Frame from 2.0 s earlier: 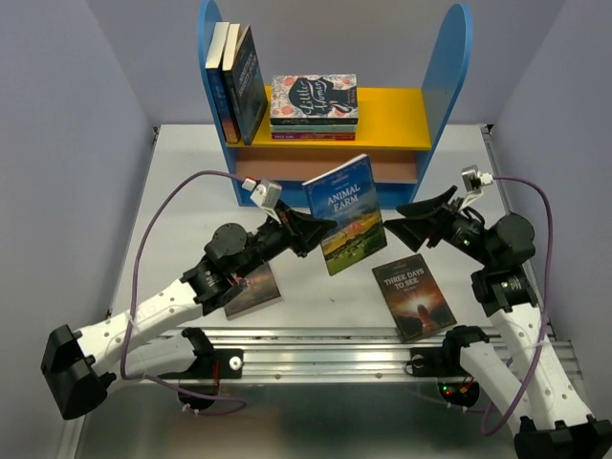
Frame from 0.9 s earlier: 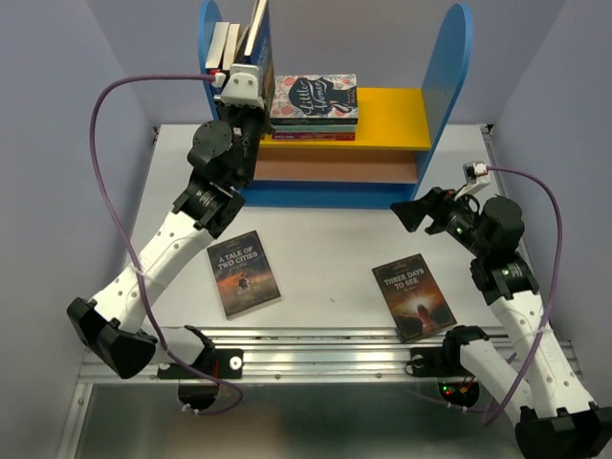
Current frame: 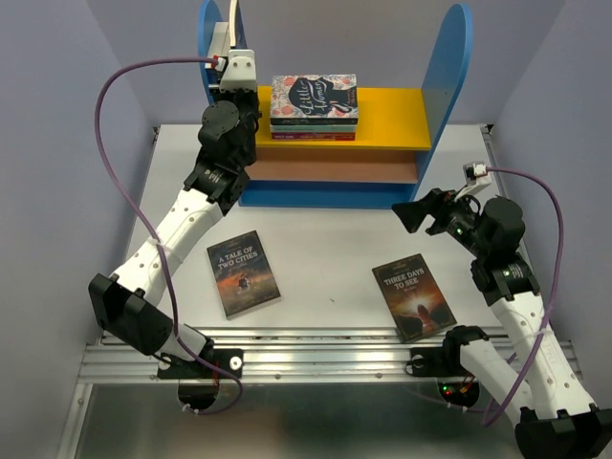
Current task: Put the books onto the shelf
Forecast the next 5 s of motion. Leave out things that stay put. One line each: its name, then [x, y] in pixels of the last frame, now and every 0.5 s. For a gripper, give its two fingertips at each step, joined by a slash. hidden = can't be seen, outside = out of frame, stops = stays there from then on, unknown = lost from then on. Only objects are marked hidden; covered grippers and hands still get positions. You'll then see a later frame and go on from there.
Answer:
blue Animal Farm book: [238, 65] [242, 74] [246, 82] [246, 83] [247, 84] [248, 84] [251, 84] [256, 86] [278, 93] stops
robot's left gripper: [234, 76]/[238, 76] [238, 87]/[242, 87] [244, 93]/[248, 93] [243, 94]/[247, 93] [239, 95]/[248, 94] [234, 94]/[252, 91] [205, 107]/[243, 93] [192, 147]/[224, 134] [252, 219]/[278, 211] [270, 249]/[292, 242] [297, 263]/[319, 258]
robot's right gripper: [393, 204]/[418, 200] [393, 205]/[418, 200] [393, 206]/[417, 200] [392, 207]/[416, 202] [391, 207]/[415, 202] [390, 208]/[414, 203] [390, 209]/[413, 204] [395, 203]/[422, 207] [423, 239]/[448, 257] [405, 259]/[428, 278] [406, 260]/[429, 278]

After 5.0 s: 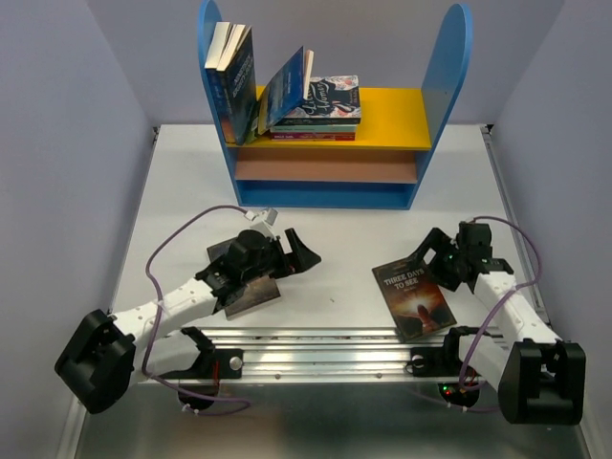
brown Three Days to See book: [414, 297] [407, 300] [379, 313] [376, 316] [376, 316] [386, 306] [393, 298] [394, 297] [394, 297] [383, 297] [376, 295]
robot's left gripper: [297, 263]/[319, 258] [324, 273]/[347, 270] [338, 289]/[360, 288] [323, 279]/[349, 279] [333, 323]/[357, 329] [341, 328]/[365, 332] [349, 259]/[374, 258] [344, 270]/[370, 271] [352, 279]/[376, 280] [358, 276]/[368, 276] [357, 270]/[361, 270]
robot's right gripper: [406, 260]/[429, 278] [413, 260]/[437, 280] [369, 270]/[390, 287] [388, 270]/[414, 286] [391, 289]/[420, 304] [389, 289]/[417, 305] [385, 289]/[412, 303] [398, 268]/[427, 282] [393, 279]/[421, 294] [384, 281]/[408, 298] [375, 272]/[394, 292]

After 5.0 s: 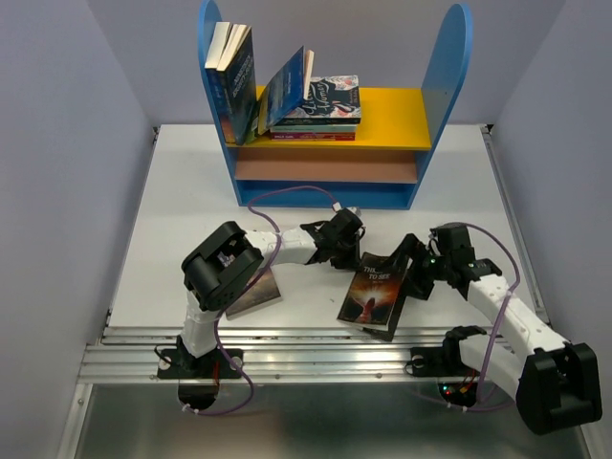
brown Three Days to See book: [376, 295] [377, 294] [378, 292] [377, 273] [368, 244] [364, 237] [356, 226] [347, 215] [333, 176] [336, 119] [328, 91]
robot's left gripper: [358, 270]/[361, 270] [358, 270]/[362, 270] [358, 271]/[362, 271] [328, 261]/[343, 260] [312, 236]/[334, 241] [326, 234]/[342, 242] [343, 236]/[349, 241] [342, 233]/[343, 234] [320, 183]/[323, 185] [327, 117]/[330, 119] [317, 98]/[320, 100]
robot's right gripper: [375, 269]/[394, 288] [383, 272]/[394, 281] [388, 278]/[391, 280] [388, 261]/[390, 262] [382, 233]/[384, 233] [379, 227]/[381, 227] [378, 232]/[379, 232] [374, 231]/[386, 226] [401, 210]/[426, 211] [408, 209]/[436, 211] [408, 213]/[437, 214]

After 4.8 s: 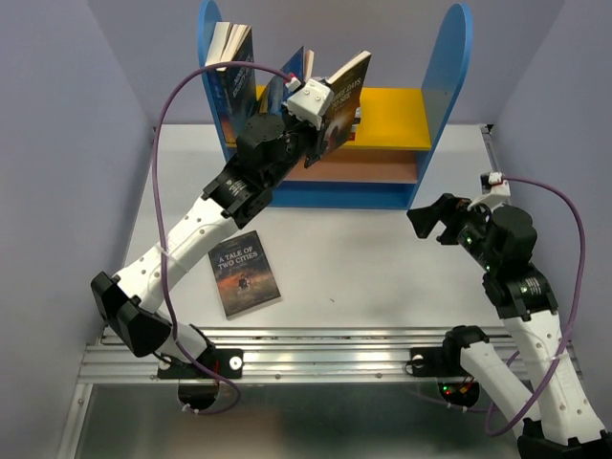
blue Animal Farm book: [281, 95] [281, 95] hidden hidden hidden [243, 83] stops
brown Three Days to See book: [338, 109] [315, 65] [275, 60] [243, 56] [244, 63] [248, 74] [252, 82] [255, 83] [258, 85] [267, 88] [278, 92]
robot's left gripper: [326, 116]/[329, 118] [301, 77]/[305, 79] [268, 70]/[272, 70] [225, 58]/[229, 58] [233, 66]/[237, 65] [243, 87]/[247, 86] [246, 95]/[250, 95] [244, 97]/[251, 96] [243, 99]/[258, 97] [242, 101]/[264, 97] [239, 100]/[277, 94]
robot's right gripper: [409, 210]/[437, 212] [406, 213]/[435, 214] [406, 214]/[435, 215] [406, 214]/[435, 215] [404, 214]/[433, 216] [404, 215]/[432, 216] [403, 216]/[431, 216] [402, 217]/[430, 217] [398, 218]/[426, 218] [396, 220]/[423, 219] [394, 223]/[421, 222]

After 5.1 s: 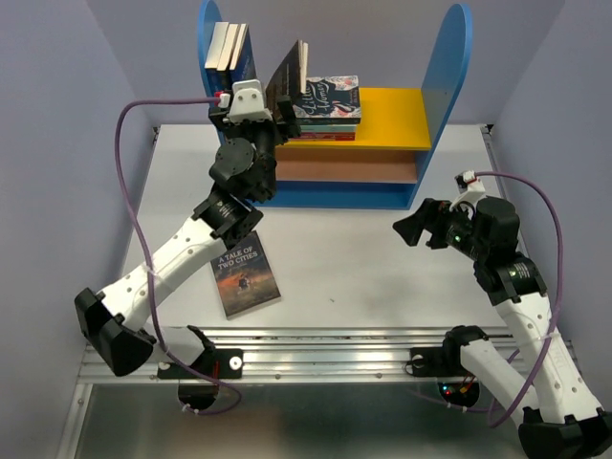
dark A Tale of Two Cities book: [244, 273] [244, 273] [244, 273] [244, 273] [244, 273] [268, 273] [293, 272] [315, 272] [315, 272] [315, 268] [316, 267]
robot's left gripper: [241, 101]/[283, 95] [227, 153]/[265, 141] [218, 249]/[245, 228] [210, 269]/[232, 246] [212, 268]/[233, 246] [210, 274]/[230, 253] [260, 270]/[276, 259] [284, 270]/[297, 262] [286, 270]/[297, 264] stops
robot's right gripper: [394, 223]/[420, 222] [391, 228]/[416, 226] [377, 242]/[399, 242] [371, 244]/[392, 244] [370, 245]/[392, 245] [370, 245]/[392, 245] [368, 251]/[390, 253] [339, 269]/[361, 273] [316, 266]/[339, 269] [313, 259]/[336, 261] [325, 261]/[330, 262]

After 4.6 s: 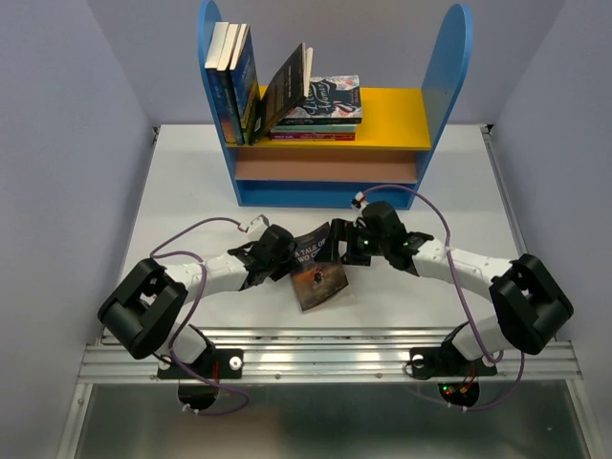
dark A Tale of Two Cities book: [316, 268] [316, 267] [317, 265] [319, 260] [321, 251] [323, 242] [327, 218] [335, 172] [350, 90] [341, 53] [254, 31]
robot's left gripper: [290, 270]/[300, 263] [290, 270]/[300, 263] [291, 270]/[301, 263] [280, 242]/[305, 230] [274, 224]/[294, 227] [296, 228]/[314, 235] [309, 225]/[312, 227] [321, 186]/[327, 188] [341, 83]/[350, 86] [328, 59]/[338, 62] [250, 30]/[261, 29]
robot's right gripper: [314, 259]/[336, 262] [325, 261]/[330, 262] [323, 267]/[327, 267] [335, 247]/[340, 247] [345, 239]/[347, 236] [340, 250]/[342, 246] [339, 236]/[342, 233] [379, 198]/[409, 203] [405, 196]/[439, 207] [404, 198]/[439, 207] [397, 201]/[432, 209]

